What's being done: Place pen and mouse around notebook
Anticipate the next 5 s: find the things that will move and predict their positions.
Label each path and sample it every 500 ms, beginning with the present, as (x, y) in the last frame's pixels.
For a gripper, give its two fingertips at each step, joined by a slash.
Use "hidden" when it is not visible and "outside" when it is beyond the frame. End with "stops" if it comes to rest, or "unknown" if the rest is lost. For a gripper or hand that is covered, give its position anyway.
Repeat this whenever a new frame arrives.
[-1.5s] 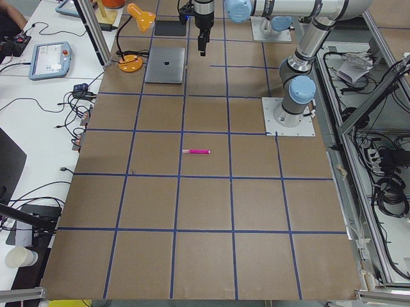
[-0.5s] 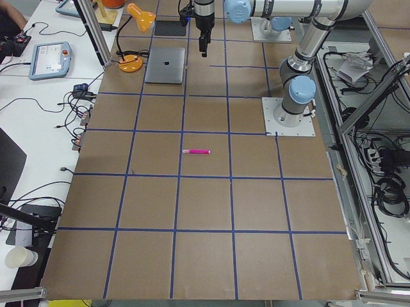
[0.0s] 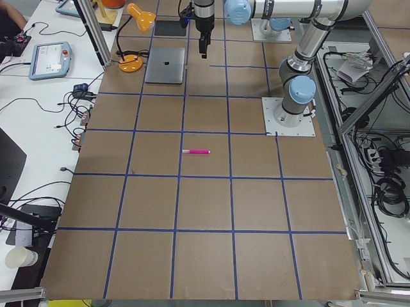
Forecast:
pink pen: (196, 152) (196, 152) (196, 152) (196, 152) (196, 152) (196, 152) (196, 152) (196, 152) (196, 151) (193, 148) (185, 133)
white computer mouse: hidden hidden hidden (201, 3) (201, 3) (201, 3) (201, 3) (201, 3) hidden (168, 7) (167, 15)
robot's left gripper: (205, 58)/(208, 46) (203, 67)/(205, 54) (200, 99)/(198, 84) (195, 130)/(195, 114) (190, 146)/(192, 131) (192, 155)/(193, 140) (194, 155)/(195, 143) (194, 156)/(194, 144) (194, 153)/(194, 148) (193, 151)/(193, 148) (181, 136)/(181, 134)
robot's right gripper: outside outside outside outside (194, 3)/outside (200, 4)/outside (202, 6)/outside (202, 5)/(203, 1) (197, 0)/outside (178, 3)/outside (167, 23)/(168, 18)

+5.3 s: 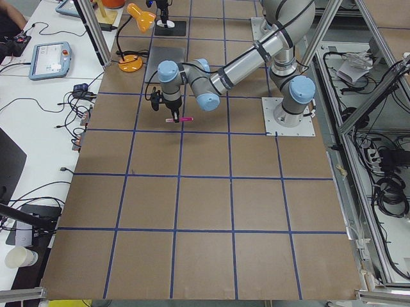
pink pen: (179, 120) (183, 98) (187, 77) (193, 70) (199, 63) stops
robot's left gripper: (178, 121)/(177, 119) (179, 97)/(178, 94) (187, 79)/(185, 78) (194, 70)/(192, 69) (201, 65)/(199, 64) (202, 64)/(200, 63) (202, 65)/(200, 65) (202, 66)/(199, 66) (203, 62)/(191, 60) (193, 64)/(183, 57) (186, 70)/(180, 59)
robot's right gripper: (167, 28)/(169, 24) (170, 30)/(171, 25) (173, 31)/(174, 26) (168, 25)/(170, 17) (168, 4)/outside outside outside outside stops

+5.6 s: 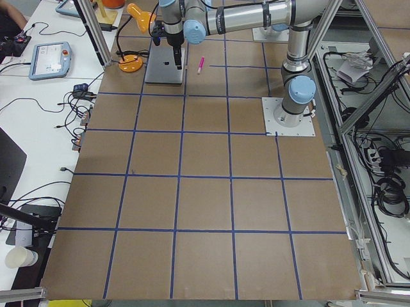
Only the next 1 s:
robot's left gripper: (180, 69)/(180, 57) (192, 63)/(193, 50) (191, 64)/(194, 51)

